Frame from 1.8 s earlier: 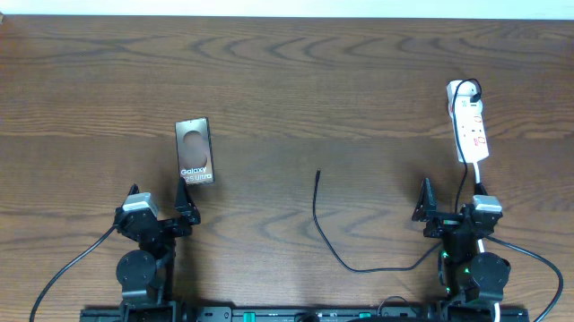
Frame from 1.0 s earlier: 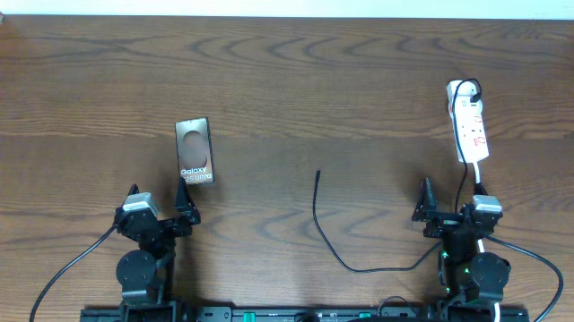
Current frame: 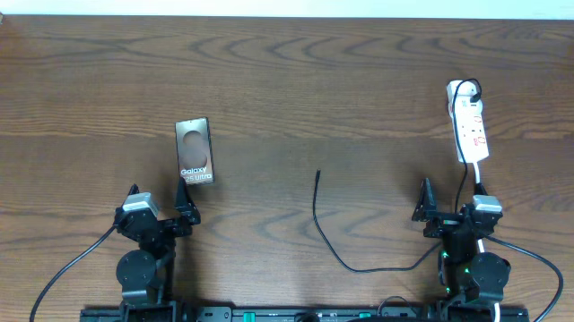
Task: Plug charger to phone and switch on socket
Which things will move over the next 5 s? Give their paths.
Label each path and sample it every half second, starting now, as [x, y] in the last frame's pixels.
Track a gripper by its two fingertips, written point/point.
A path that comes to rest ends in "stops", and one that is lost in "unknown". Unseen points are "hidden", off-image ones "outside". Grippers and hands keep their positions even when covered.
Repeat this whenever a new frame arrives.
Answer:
robot's left gripper: [138, 189]/[181, 182] [138, 189]/[181, 182] [138, 189]/[181, 182] [136, 189]/[180, 182] [121, 161]/[169, 152] [136, 130]/[182, 123] [146, 131]/[190, 127] [147, 121]/[190, 117] [152, 125]/[189, 121] [148, 126]/[194, 122] [158, 130]/[200, 124]

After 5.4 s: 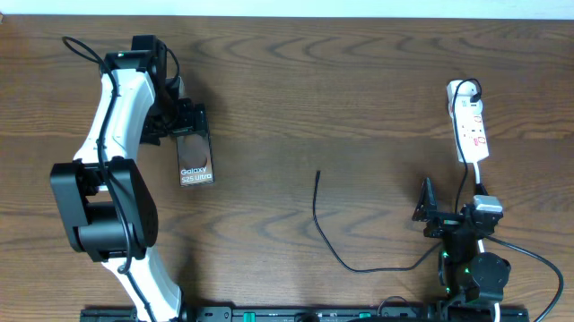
robot's left gripper: [162, 141]/[204, 135] [168, 138]/[209, 134] [171, 148]/[212, 144] [175, 155]/[214, 150] [170, 155]/[210, 151] [172, 152]/[212, 147] [175, 156]/[214, 150] stops

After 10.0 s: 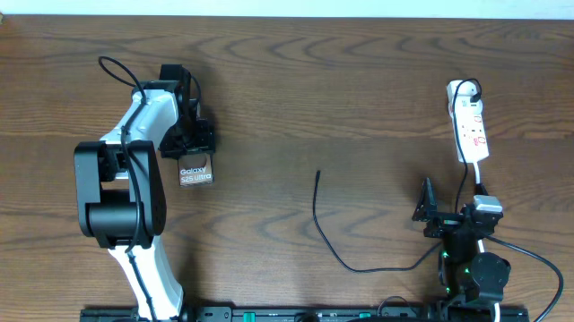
Galaxy S25 Ultra phone: [195, 151] [195, 151] [195, 151] [193, 148] [191, 145] [189, 141] [204, 135] [218, 128] [231, 122] [235, 119] [235, 119]
robot's left gripper: [181, 157]/[209, 154] [181, 157]/[209, 154] [181, 157]/[209, 154] [181, 157]/[209, 154] [179, 148]/[207, 144] [176, 144]/[206, 140] [199, 138]/[225, 123] [224, 136]/[238, 109] [230, 134]/[235, 100] stops

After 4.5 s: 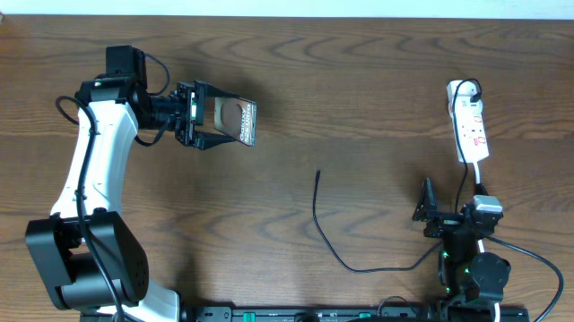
Galaxy S25 Ultra phone: [235, 119] [235, 119] [235, 119] [235, 119] [234, 119] [232, 120] [224, 124] [217, 129] [217, 133] [220, 134] [228, 134]
robot's left gripper: [234, 133]/[237, 98] [234, 133]/[237, 98] [234, 133]/[237, 98] [234, 133]/[237, 98] [233, 133]/[237, 98] [232, 134]/[236, 99] [222, 138]/[228, 104] [203, 143]/[211, 111] [210, 147]/[219, 116] [214, 148]/[222, 117] [232, 148]/[239, 117]
robot's right gripper: [428, 180]/[476, 185] [428, 180]/[476, 185] [428, 180]/[477, 185] [433, 173]/[484, 175] [424, 154]/[475, 147] [389, 85]/[418, 76] [347, 85]/[355, 103] [284, 114]/[300, 128] [243, 133]/[266, 138] [239, 131]/[262, 133] [236, 131]/[256, 137]

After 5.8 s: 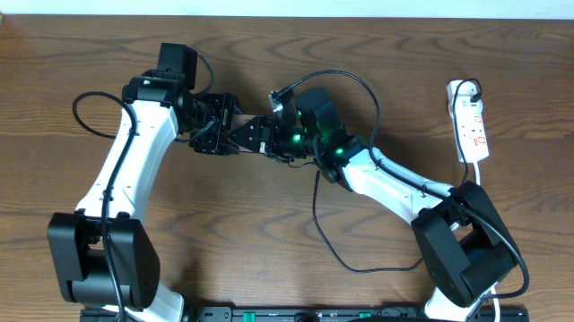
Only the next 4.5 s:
robot's right gripper: [231, 136]/[248, 144] [237, 137]/[248, 142] [238, 137]/[246, 140] [238, 138]/[244, 140] [239, 138]/[243, 140] [241, 140]/[245, 141] [242, 141]/[243, 141] [242, 141]/[243, 141] [244, 141]/[244, 141] [253, 133]/[253, 133]

